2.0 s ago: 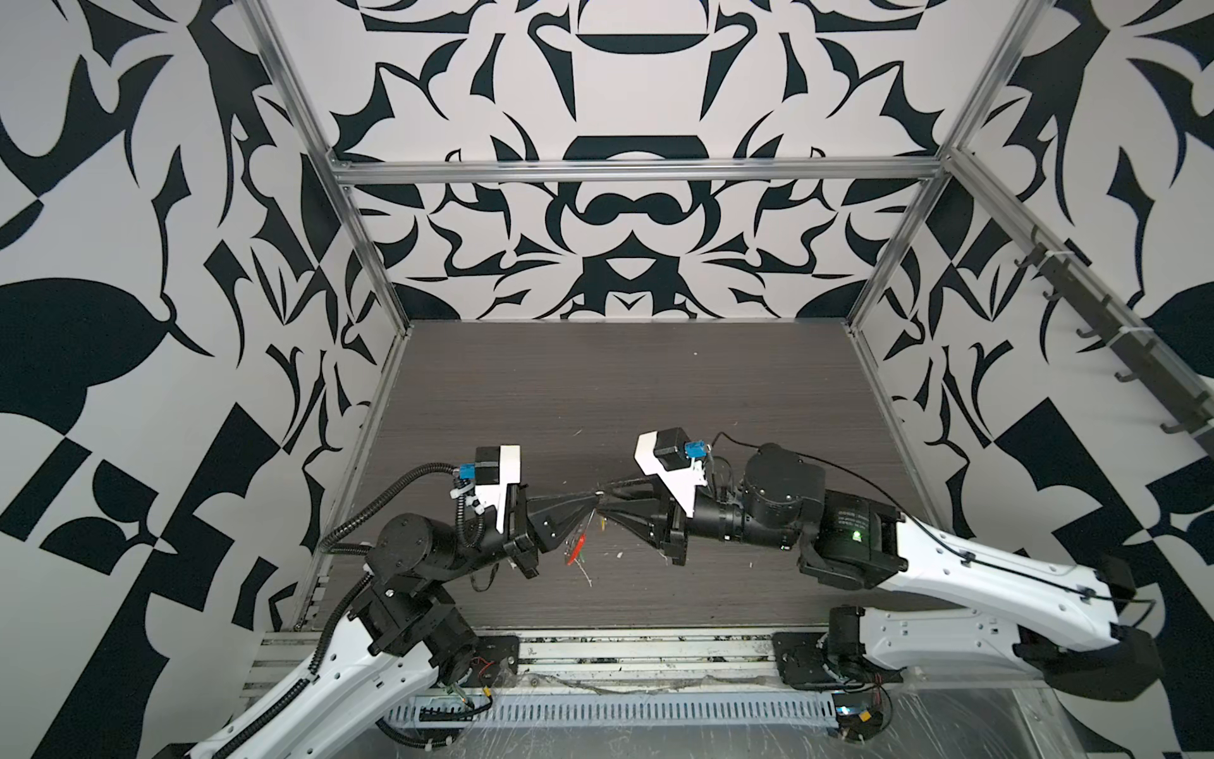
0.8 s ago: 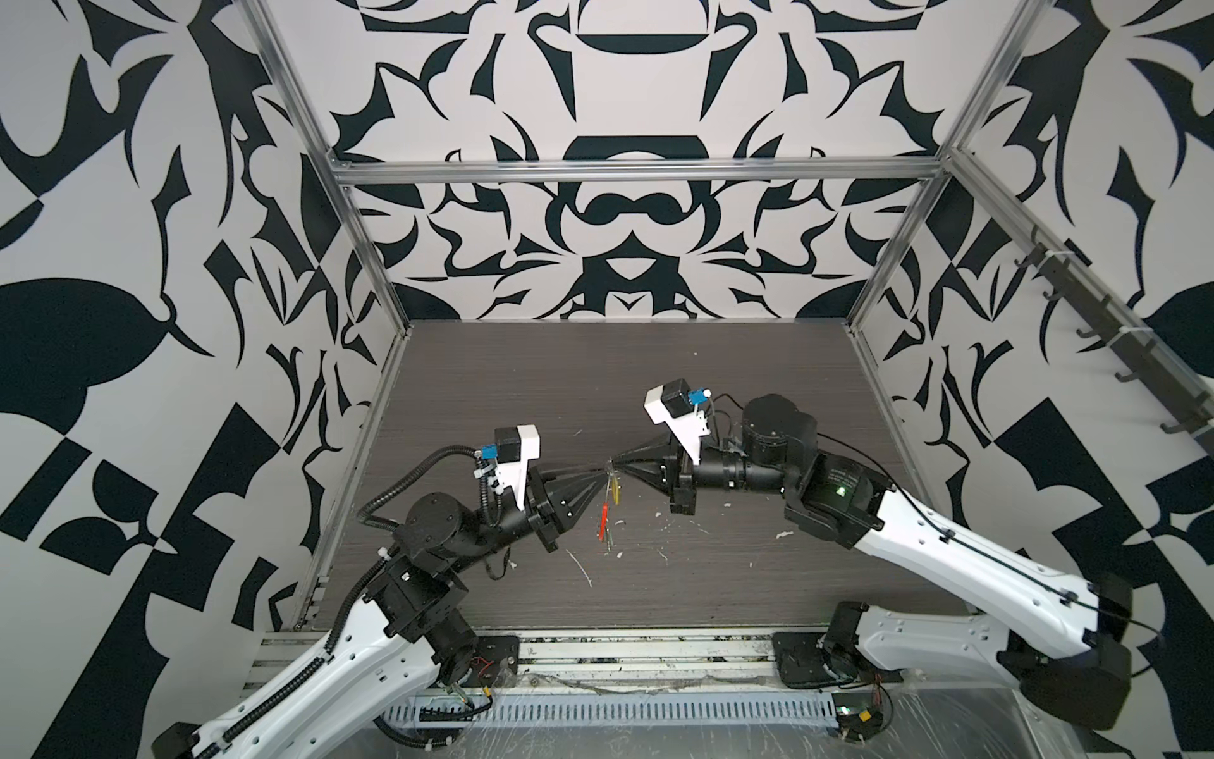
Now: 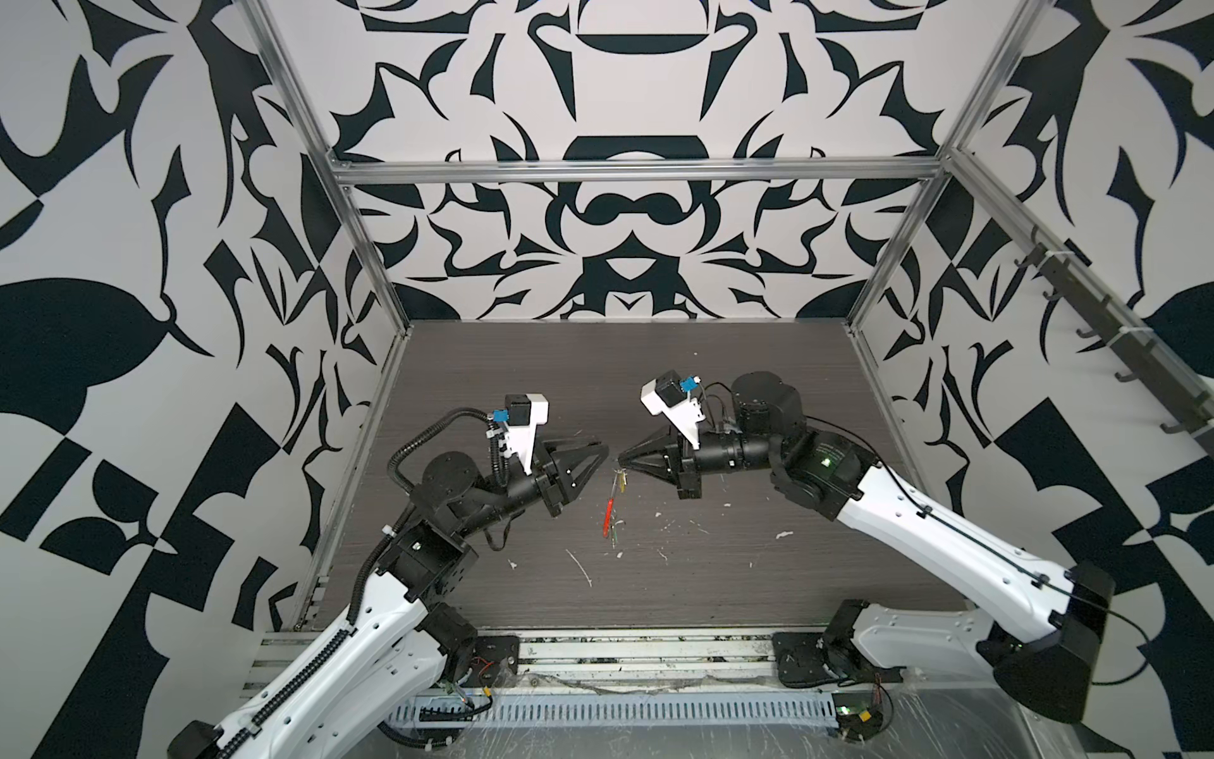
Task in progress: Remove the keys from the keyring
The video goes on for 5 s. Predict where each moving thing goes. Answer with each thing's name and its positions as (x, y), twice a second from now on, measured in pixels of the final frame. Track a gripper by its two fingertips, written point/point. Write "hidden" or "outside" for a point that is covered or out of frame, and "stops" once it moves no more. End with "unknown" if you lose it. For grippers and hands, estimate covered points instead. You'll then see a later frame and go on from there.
robot's left gripper: (600, 441)/(608, 450) (615, 455)/(620, 463) (617, 457)/(619, 461) (616, 458)/(619, 463) (617, 459)/(619, 462) (618, 461)/(619, 463) (619, 461)/(619, 461) (615, 456)/(615, 456) stops
robot's right gripper: (621, 460)/(621, 460) (622, 458)/(622, 458) (622, 458)/(622, 458) (625, 456)/(625, 456) (625, 455)/(625, 455) (626, 458)/(626, 458) (625, 455)/(625, 455) (625, 458)/(629, 441) (637, 475)/(644, 457) (621, 485)/(631, 464) (613, 473)/(621, 456)

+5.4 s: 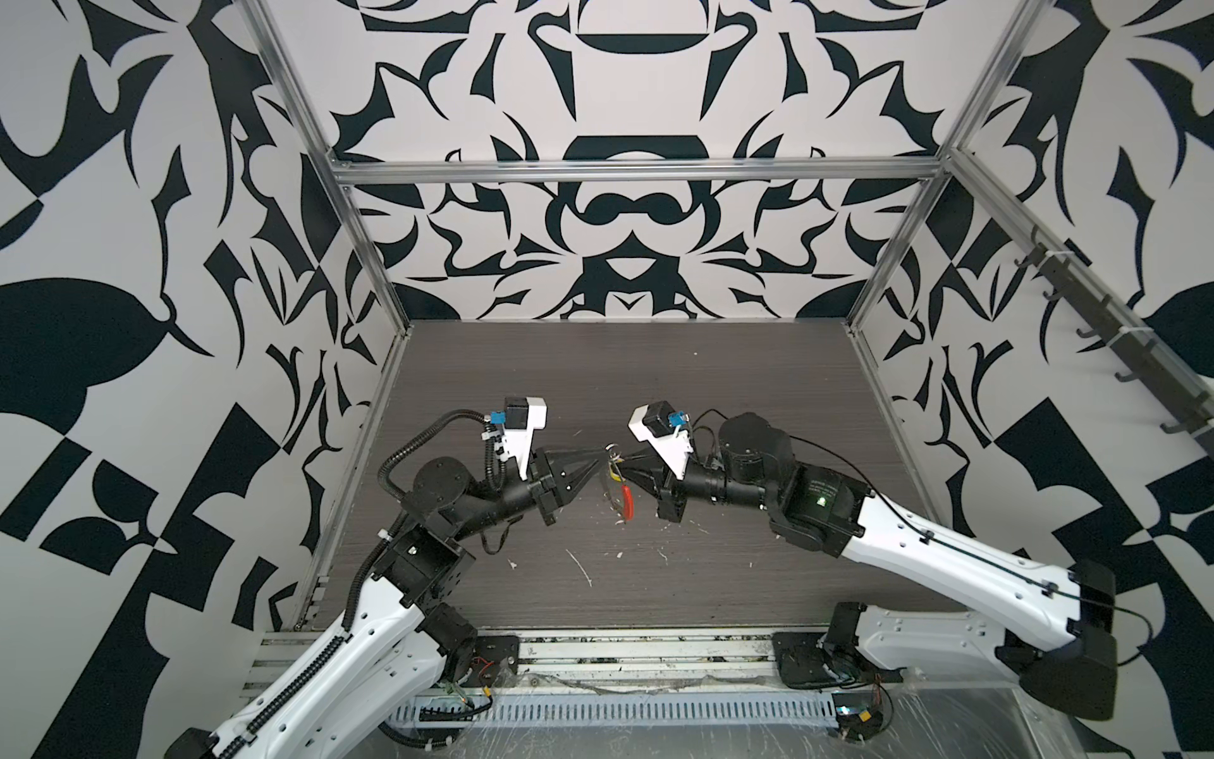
large metal keyring with red grip: (616, 490) (576, 495) (571, 482) (604, 491) (589, 500) (597, 506) (601, 507) (605, 509) (622, 494) (632, 493) (633, 512)
key with yellow tag: (616, 469) (600, 472) (592, 465) (606, 473) (607, 479) (611, 483) (614, 487) (616, 491) (630, 476) (636, 477) (634, 503)
key with green tag: (624, 522) (554, 537) (558, 520) (611, 521) (577, 532) (596, 538) (610, 535) (624, 531) (635, 515) (640, 512) (636, 530)
robot's left gripper: (606, 453)/(606, 453) (601, 447)/(601, 447) (598, 438)/(599, 439) (598, 450)/(598, 451) (598, 459)/(598, 460) (601, 467)/(601, 467) (602, 469)/(602, 470) (603, 469)/(603, 469) (597, 463)/(601, 476) (601, 461)/(609, 475) (620, 476)/(625, 483)
robot's right gripper: (613, 467)/(614, 466) (592, 468)/(593, 467) (584, 459)/(585, 458) (600, 474)/(600, 473) (622, 490)/(629, 470) (614, 487)/(621, 464) (610, 486)/(614, 472) (614, 476)/(616, 471) (620, 467)/(620, 467) (633, 468)/(633, 468) (637, 490)/(637, 490)

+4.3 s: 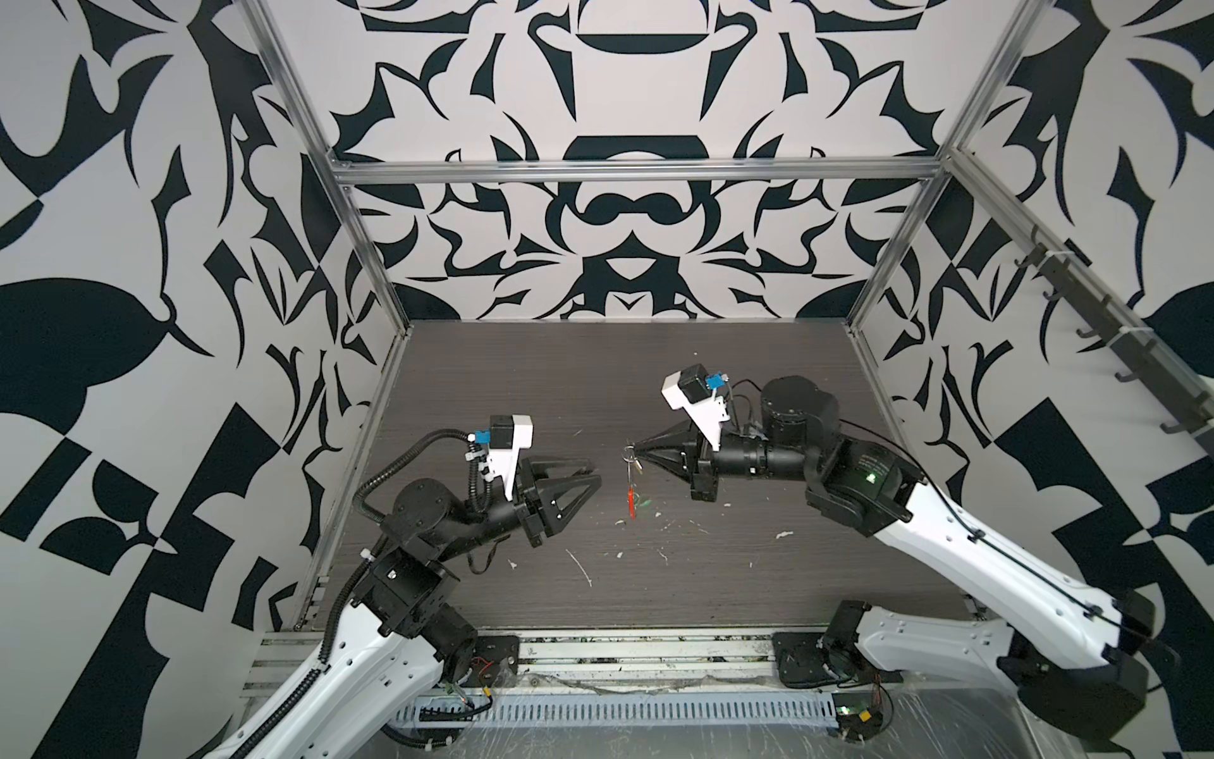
large metal keyring with red grip: (632, 486) (633, 505) (633, 518) (631, 523) (627, 517) (622, 510) (621, 509) (616, 505) (602, 505) (601, 499) (599, 490)
key with yellow tag: (637, 467) (635, 493) (634, 507) (634, 503) (629, 494) (626, 482) (626, 478) (620, 481) (600, 499) (596, 505) (663, 497)
key with green tag: (641, 505) (638, 523) (636, 539) (637, 552) (632, 550) (624, 548) (622, 548) (618, 536) (609, 533) (613, 528) (607, 517)
robot's left gripper: (594, 464)/(601, 479) (615, 469)/(621, 479) (626, 485)/(629, 492) (628, 492)/(628, 492) (616, 480)/(616, 480) (613, 471)/(614, 472) (613, 468)/(613, 469) (614, 470)/(614, 471) (609, 466)/(610, 467) (600, 464)/(601, 465) (585, 458)/(585, 458)
robot's right gripper: (635, 452)/(635, 452) (637, 488)/(637, 488) (634, 487)/(634, 487) (632, 484)/(632, 484) (630, 483)/(634, 466) (632, 491)/(638, 467) (620, 492)/(626, 473) (616, 483)/(619, 474) (598, 487)/(599, 486) (592, 502)/(593, 500) (663, 478)/(663, 477)

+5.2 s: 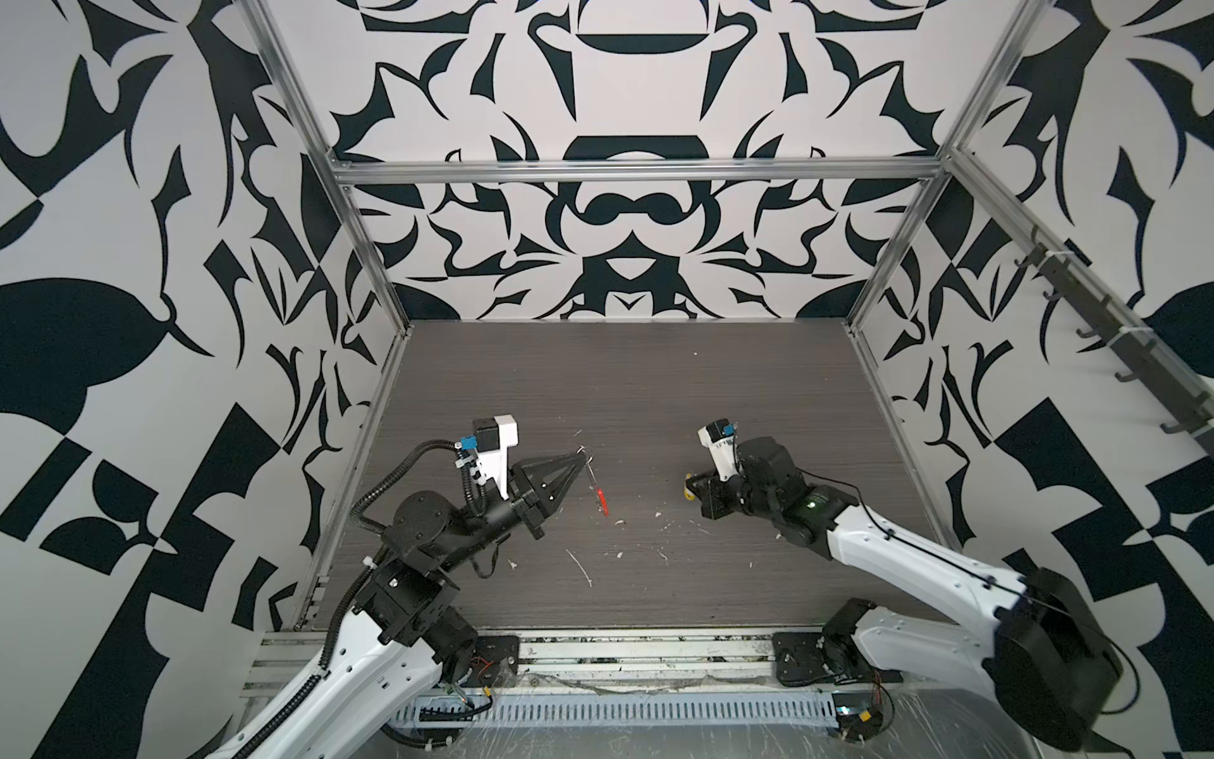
large metal keyring with red grip: (598, 486) (599, 493) (590, 493) (598, 482) (609, 506) (609, 532) (601, 529) (597, 525) (601, 514) (609, 479) (635, 439)
key with green tag: (605, 512) (609, 524) (590, 524) (606, 513) (613, 540) (602, 566) (588, 562) (587, 559) (619, 558) (629, 534) (624, 493)
robot's left gripper: (584, 457)/(585, 458) (586, 459)/(586, 459) (584, 458)/(584, 458) (583, 445)/(583, 445) (605, 473)/(605, 473) (615, 496)/(615, 496) (617, 492)/(617, 492) (611, 491)/(611, 492) (594, 476)/(594, 477) (573, 452)/(582, 462) (560, 446)/(572, 454)
robot's right gripper: (687, 484)/(688, 484) (693, 502)/(698, 502) (685, 476)/(702, 473) (661, 483)/(673, 472) (624, 521)/(634, 500) (613, 523)/(621, 496) (604, 533)/(608, 502) (600, 529)/(602, 513) (608, 530)/(609, 524) (616, 497)/(617, 496) (647, 459)/(649, 460)

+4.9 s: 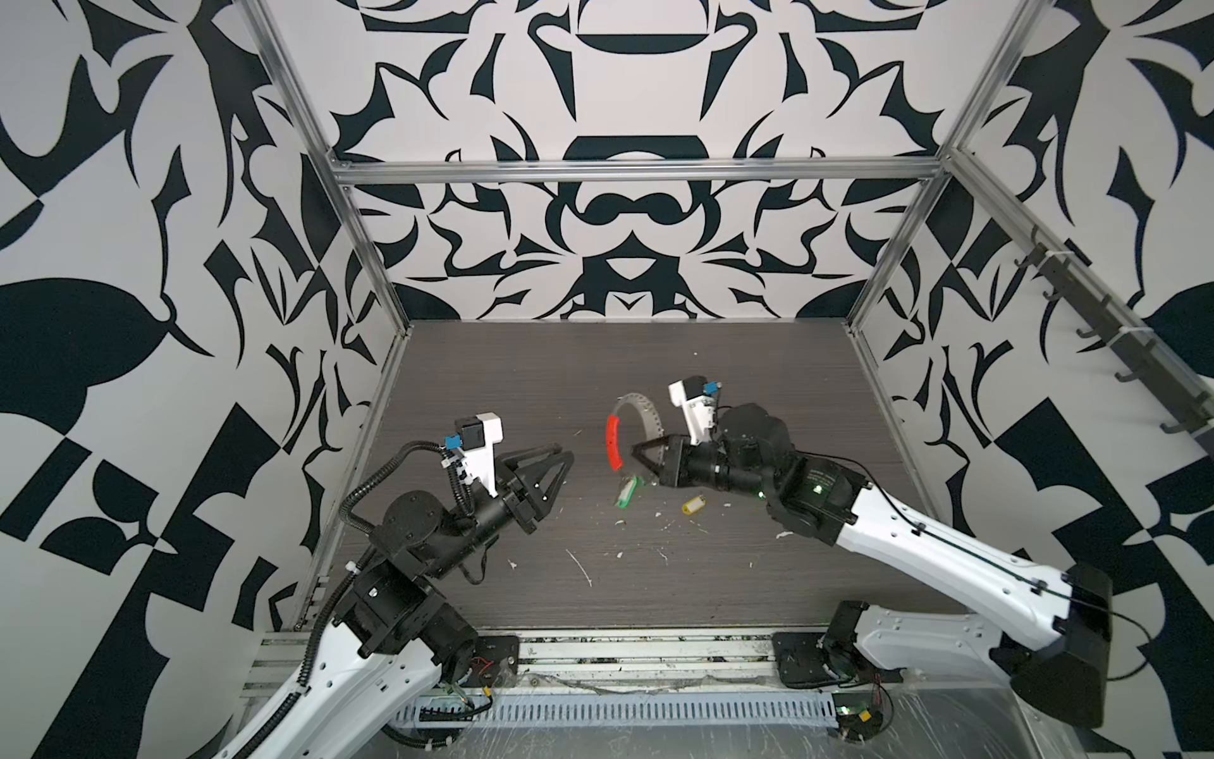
robot's left gripper: (561, 447)/(573, 455) (563, 445)/(576, 453) (574, 451)/(586, 459) (595, 459)/(602, 465) (621, 474)/(629, 482) (618, 465)/(626, 472) stops
robot's right gripper: (633, 451)/(634, 451) (634, 463)/(635, 464) (641, 443)/(642, 444) (640, 424)/(640, 425) (640, 423)/(640, 424) (637, 425)/(638, 426) (636, 433)/(637, 434) stops

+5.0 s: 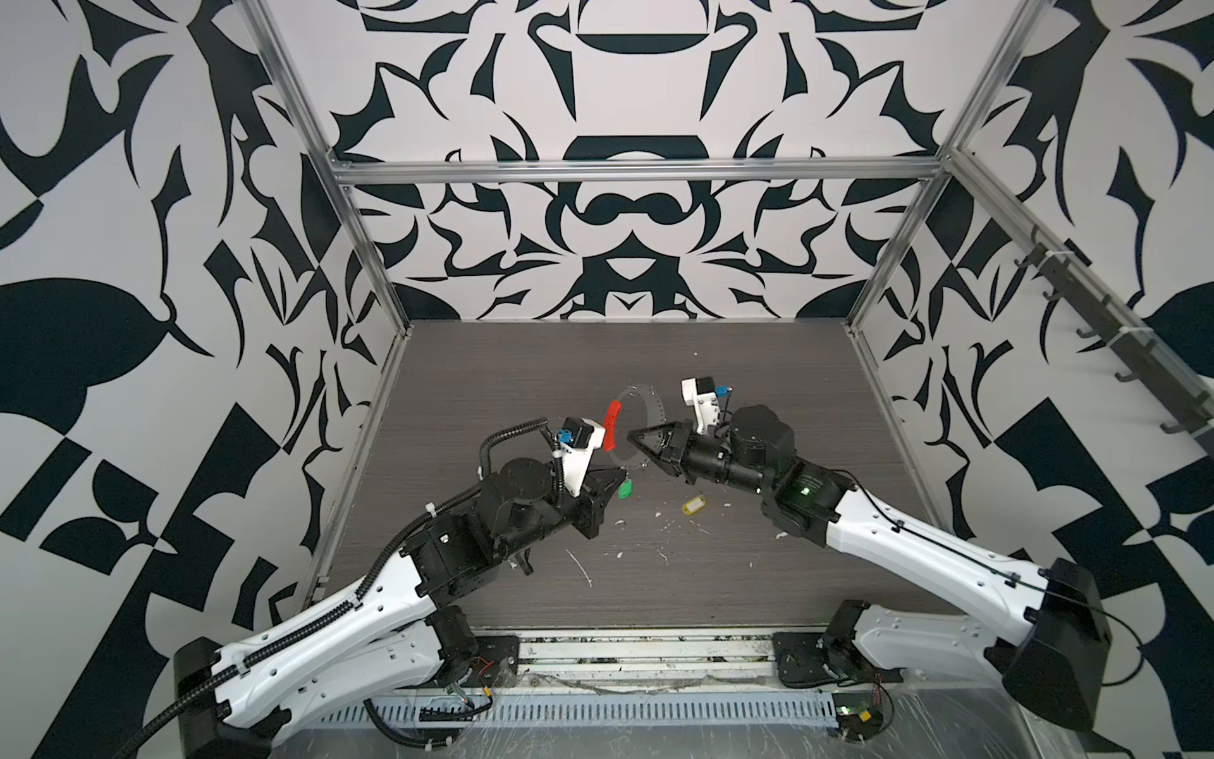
large metal keyring with red grip: (635, 425) (631, 437) (634, 448) (610, 480) (608, 501) (600, 503) (598, 497) (593, 497) (589, 497) (587, 497) (615, 481)
key with green tag: (624, 488) (621, 484) (613, 488) (602, 487) (599, 490) hidden hidden hidden hidden hidden (634, 457)
robot's left gripper: (620, 470)/(624, 473) (620, 472)/(621, 472) (611, 471)/(611, 471) (592, 473)/(593, 473) (592, 475)/(592, 475) (591, 474)/(592, 474) (592, 476)/(592, 476) (594, 480)/(594, 479) (593, 478)/(594, 478) (589, 480)/(595, 473) (573, 458)/(583, 454)
robot's right gripper: (629, 437)/(629, 438) (626, 437)/(627, 438) (633, 452)/(643, 457) (670, 462)/(682, 456) (615, 508)/(625, 489) (595, 505)/(603, 487) (594, 496)/(601, 480) (594, 487)/(599, 477) (596, 482)/(596, 481) (596, 480)/(596, 480) (623, 454)/(623, 454)

